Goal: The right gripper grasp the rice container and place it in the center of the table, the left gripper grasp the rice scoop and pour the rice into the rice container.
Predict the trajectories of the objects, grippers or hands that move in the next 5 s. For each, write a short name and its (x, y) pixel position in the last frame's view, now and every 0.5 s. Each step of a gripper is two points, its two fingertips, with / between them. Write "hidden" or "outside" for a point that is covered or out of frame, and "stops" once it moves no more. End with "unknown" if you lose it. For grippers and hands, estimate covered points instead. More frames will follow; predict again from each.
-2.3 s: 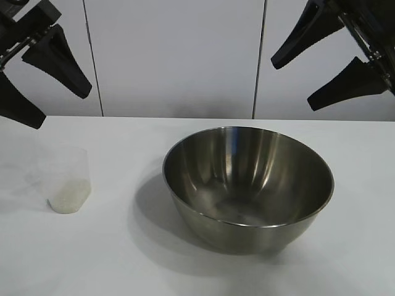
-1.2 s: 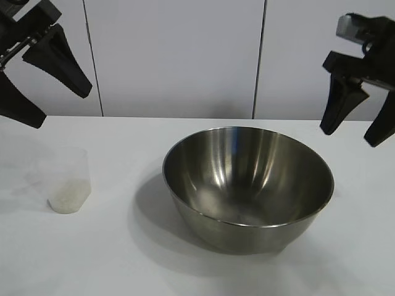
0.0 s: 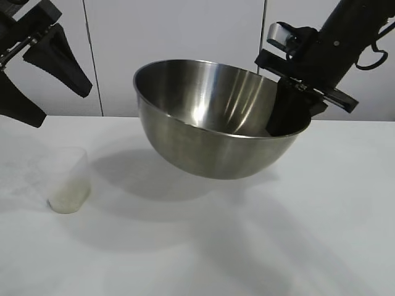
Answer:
stainless steel bowl: (219, 118) (172, 162) (168, 182) (172, 184) stops
left gripper: (88, 92)/(42, 122) (88, 92)/(42, 122) (88, 92)/(42, 122) (88, 92)/(42, 122) (88, 92)/(43, 121) (88, 92)/(43, 121) (88, 92)/(43, 121) (88, 92)/(43, 121) (88, 92)/(43, 121) (85, 87)/(40, 113) (83, 83)/(37, 106)
right gripper: (272, 132)/(283, 131) (237, 166)/(249, 164) (226, 178)/(248, 177) (239, 143)/(279, 147) (263, 104)/(307, 110) outside outside outside outside outside outside

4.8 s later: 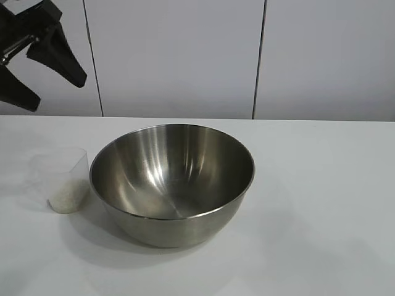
left gripper: (83, 83)/(37, 106) outside outside outside outside (27, 198)/(26, 208) (34, 185)/(32, 194) (33, 180)/(32, 188) (46, 165)/(44, 173) (52, 172)/(49, 182) (52, 164)/(41, 176)

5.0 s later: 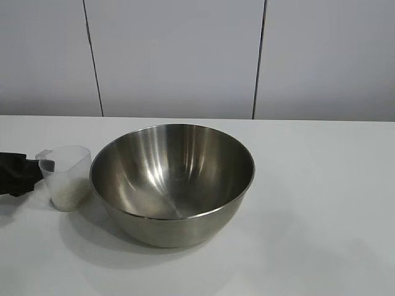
clear plastic rice scoop: (65, 176) (56, 172) (52, 146) (48, 96) (78, 84) (102, 91) (118, 94) (115, 92) (116, 97) (122, 92) (120, 74)
left gripper: (52, 165)/(42, 176) (42, 161)/(33, 181) (36, 134)/(28, 152) (32, 76)/(16, 103) (73, 55)/(57, 83) (112, 54)/(101, 71) (139, 52)/(131, 61) (140, 52)/(133, 61) (147, 62)/(141, 72) (160, 58)/(152, 67) (154, 41)/(146, 54)

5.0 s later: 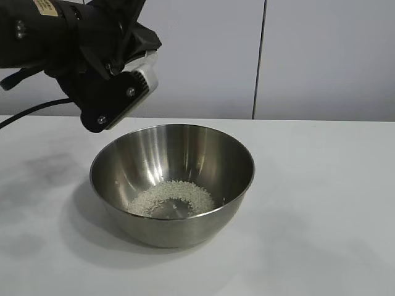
clear plastic rice scoop: (122, 79) (92, 20) (61, 34) (46, 95) (38, 169) (38, 182) (38, 186) stops
left gripper: (160, 44)/(150, 55) (92, 2)/(101, 48) (66, 13)/(73, 25) (30, 82)/(38, 95) (18, 157)/(26, 169) (21, 179)/(22, 194) outside outside outside outside outside

